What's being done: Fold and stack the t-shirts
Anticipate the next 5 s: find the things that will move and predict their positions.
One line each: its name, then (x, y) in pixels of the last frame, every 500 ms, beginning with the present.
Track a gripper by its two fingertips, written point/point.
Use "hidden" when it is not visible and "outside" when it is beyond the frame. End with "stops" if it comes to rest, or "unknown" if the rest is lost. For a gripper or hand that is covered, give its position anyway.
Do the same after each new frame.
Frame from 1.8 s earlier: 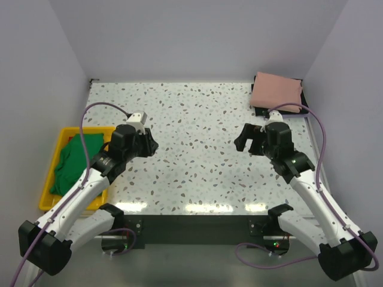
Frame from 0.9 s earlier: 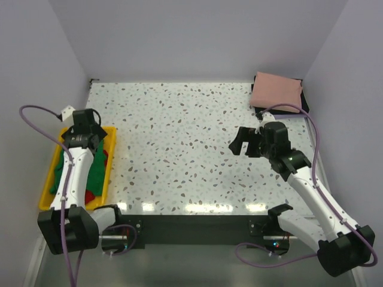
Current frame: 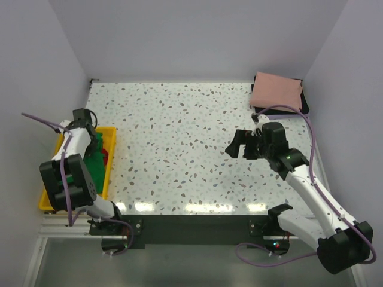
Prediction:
green t-shirt: (81, 163) (81, 151) (108, 117) (161, 112) (185, 130) (182, 137) (179, 136) (182, 135) (187, 136) (191, 140) (196, 100)
robot's left gripper: (89, 154)/(89, 154) (76, 130)/(76, 130) (91, 85)/(91, 85) (166, 90)/(166, 90) (168, 112)/(174, 110) (152, 142)/(158, 139) (162, 157)/(169, 155) (165, 154)/(165, 154) (142, 132)/(142, 132) (125, 108)/(125, 108) (124, 67)/(124, 67)
robot's right gripper: (226, 150)/(244, 150) (225, 151)/(242, 151) (223, 152)/(240, 151) (226, 149)/(244, 149) (225, 148)/(242, 149) (200, 171)/(213, 169) (190, 165)/(197, 164) (199, 165)/(199, 165) (234, 149)/(234, 149) (262, 117)/(262, 117) (271, 68)/(271, 68)

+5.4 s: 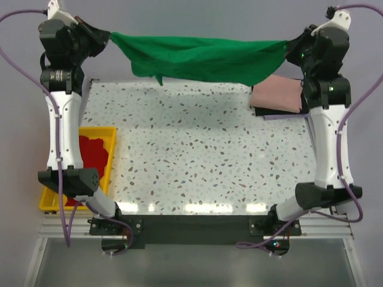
green t-shirt: (201, 58) (191, 117) (193, 125) (193, 126) (192, 126) (186, 129) (186, 130) (186, 132) (186, 131) (186, 129) (186, 127)
robot's left gripper: (109, 33)/(109, 33) (129, 113)/(134, 108) (143, 154)/(150, 150) (145, 169)/(154, 164) (147, 160)/(147, 160) (129, 160)/(129, 160) (127, 166)/(137, 158) (143, 190)/(153, 184) (150, 185)/(150, 185) (136, 159)/(136, 159) (132, 158)/(132, 158)
robot's right gripper: (290, 43)/(290, 43) (263, 124)/(263, 124) (260, 134)/(260, 134) (261, 135)/(261, 135) (261, 138)/(261, 138) (261, 154)/(263, 155) (256, 162)/(261, 166) (252, 166)/(259, 170) (253, 165)/(261, 170) (253, 163)/(261, 168) (250, 162)/(255, 165)

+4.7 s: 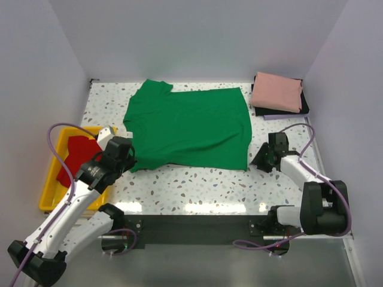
green t-shirt: (186, 127) (186, 127) (184, 127) (184, 127) (184, 127) (184, 127) (187, 130) (191, 134) (191, 127) (192, 123) (192, 120)
robot's left gripper: (131, 158)/(131, 158) (129, 156)/(129, 156) (126, 153)/(126, 153) (128, 150)/(128, 150) (129, 150)/(129, 150) (131, 152)/(131, 152) (133, 151)/(133, 151) (138, 165)/(138, 165) (139, 143)/(139, 143) (146, 121)/(146, 121) (144, 114)/(144, 114)
robot's right gripper: (252, 163)/(257, 167) (245, 158)/(250, 161) (234, 156)/(241, 159) (233, 158)/(243, 163) (236, 165)/(243, 170) (240, 168)/(245, 171) (247, 171)/(248, 171) (259, 171)/(260, 172) (254, 149)/(255, 149) (252, 136)/(252, 137) (253, 130)/(254, 130)

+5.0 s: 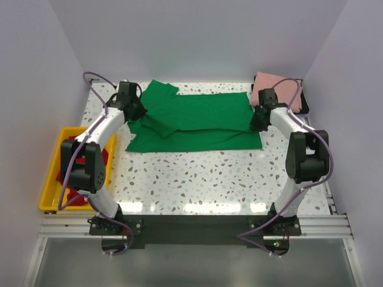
green t-shirt: (192, 120) (192, 120) (192, 120) (192, 120) (192, 120) (191, 122) (191, 131) (191, 141) stops
robot's left gripper: (144, 114)/(144, 114) (139, 115)/(144, 112) (124, 141)/(133, 134) (127, 152)/(135, 144) (128, 152)/(132, 149) (129, 150)/(129, 150) (124, 152)/(124, 152) (123, 164)/(130, 158) (142, 155)/(148, 151) (151, 151)/(157, 147) (157, 138)/(161, 135)
robot's right gripper: (253, 129)/(253, 130) (247, 122)/(258, 127) (250, 137)/(261, 142) (248, 144)/(258, 149) (250, 144)/(259, 149) (256, 145)/(256, 145) (262, 162)/(262, 162) (260, 165)/(267, 171) (233, 150)/(242, 153) (226, 148)/(234, 151) (225, 147)/(233, 149)

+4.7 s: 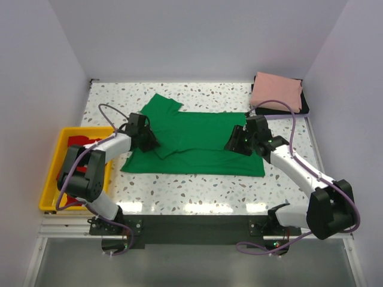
robot's left gripper: (154, 147)/(159, 143) (161, 134)/(165, 132) (167, 124)/(173, 121) (142, 138)/(151, 134) (148, 143)/(157, 140) (159, 129)/(169, 127) (165, 123)/(175, 121) (167, 132)/(176, 132) (173, 135)/(178, 135) (179, 136)/(179, 136) (179, 136)/(185, 137)

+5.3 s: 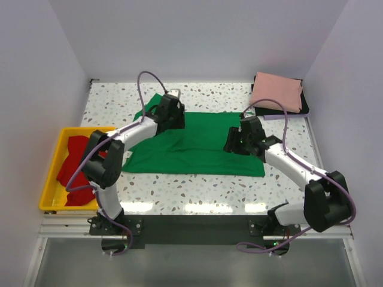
robot's left gripper: (174, 123)/(183, 123) (153, 90)/(163, 89) (146, 96)/(157, 95) (155, 97)/(158, 96) (157, 97)/(157, 97) (155, 87)/(155, 87) (154, 87)/(154, 87) (153, 88)/(153, 88) stops
robot's right gripper: (224, 148)/(235, 150) (233, 116)/(242, 119) (232, 113)/(241, 115) (237, 111)/(246, 113) (243, 115)/(252, 117) (245, 114)/(253, 116) (248, 113)/(256, 115) (255, 110)/(263, 112) (256, 109)/(264, 112) (248, 108)/(255, 111) (248, 110)/(253, 112)

